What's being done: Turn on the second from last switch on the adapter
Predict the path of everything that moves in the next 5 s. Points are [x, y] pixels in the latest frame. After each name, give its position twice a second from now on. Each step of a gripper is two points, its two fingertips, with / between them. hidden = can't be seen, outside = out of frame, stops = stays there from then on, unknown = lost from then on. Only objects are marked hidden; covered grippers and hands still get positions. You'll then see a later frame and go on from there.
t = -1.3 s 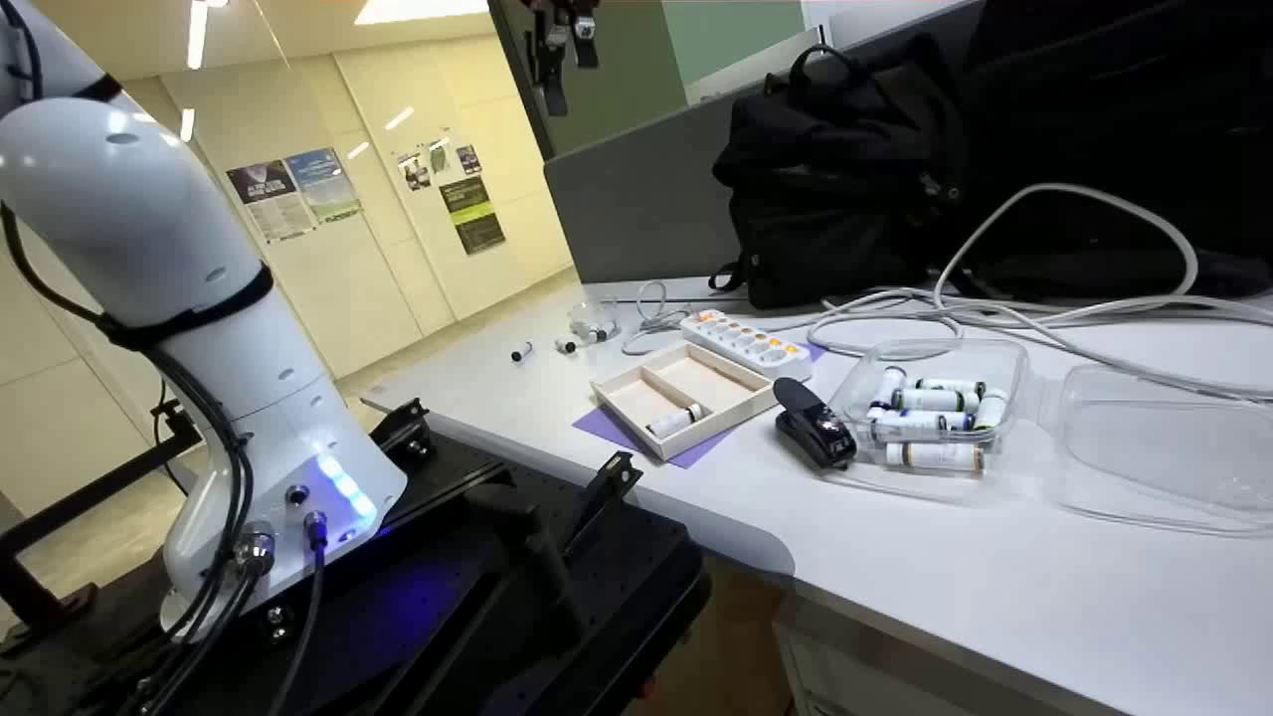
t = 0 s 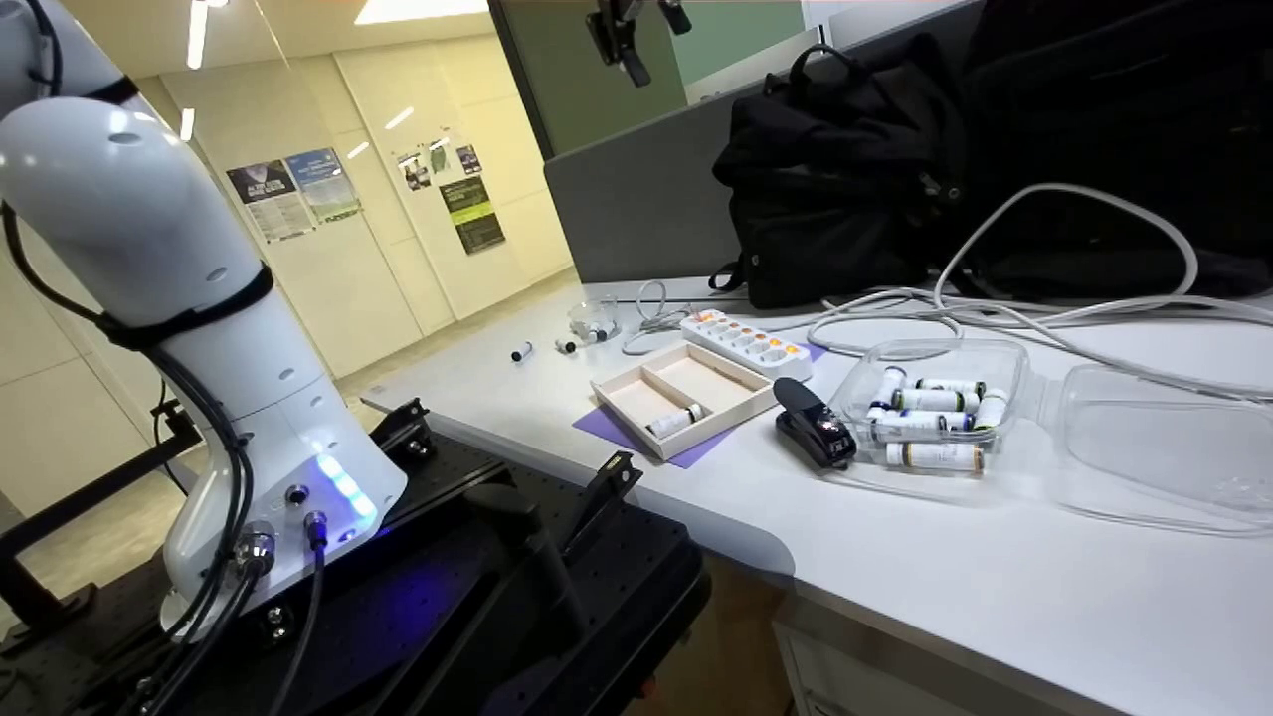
robot gripper: [642, 84]/[682, 32] [680, 106]/[727, 74] [705, 133]/[757, 114] [696, 174]/[745, 154] [703, 237]/[731, 226] [711, 297]/[719, 295] [719, 306]/[727, 304] [727, 315]/[735, 313] [732, 321]/[740, 319] stops

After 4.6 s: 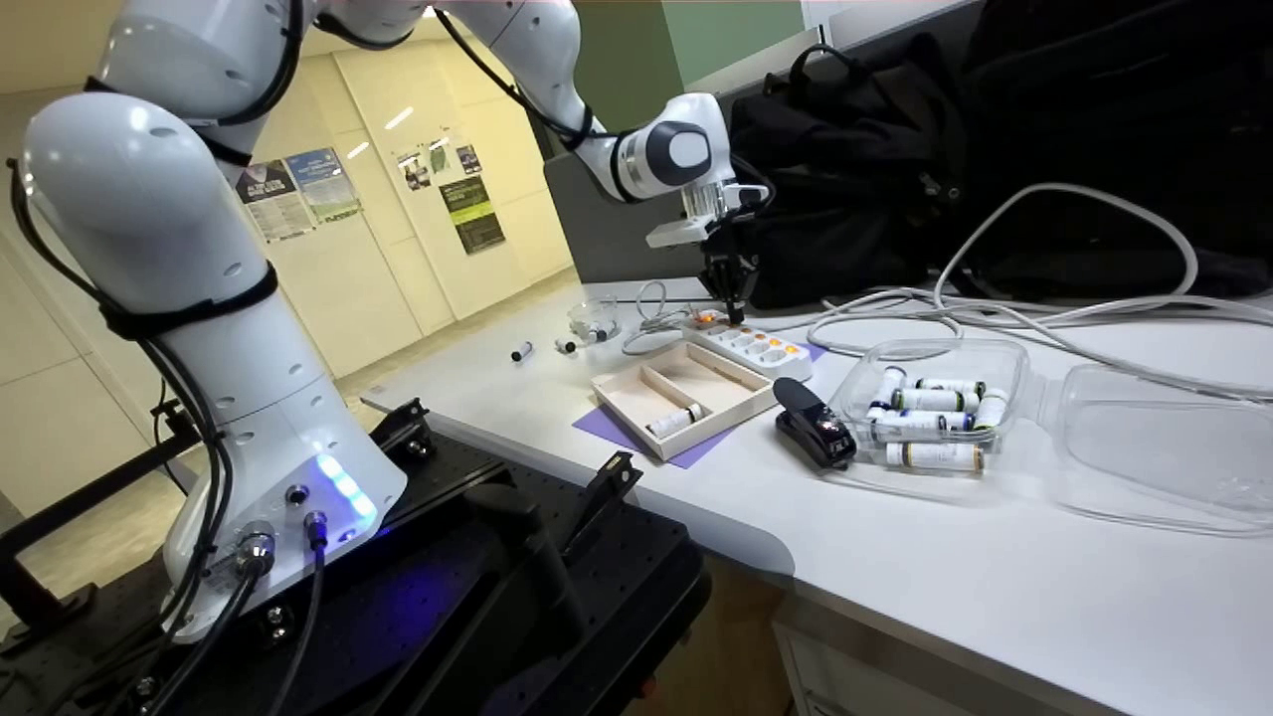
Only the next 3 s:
robot gripper: [734, 324]/[742, 322] [734, 324]/[742, 322] [734, 326]/[742, 324] [738, 332]/[746, 332] [736, 317]/[746, 319] [727, 269]/[742, 275] [722, 241]/[740, 249]

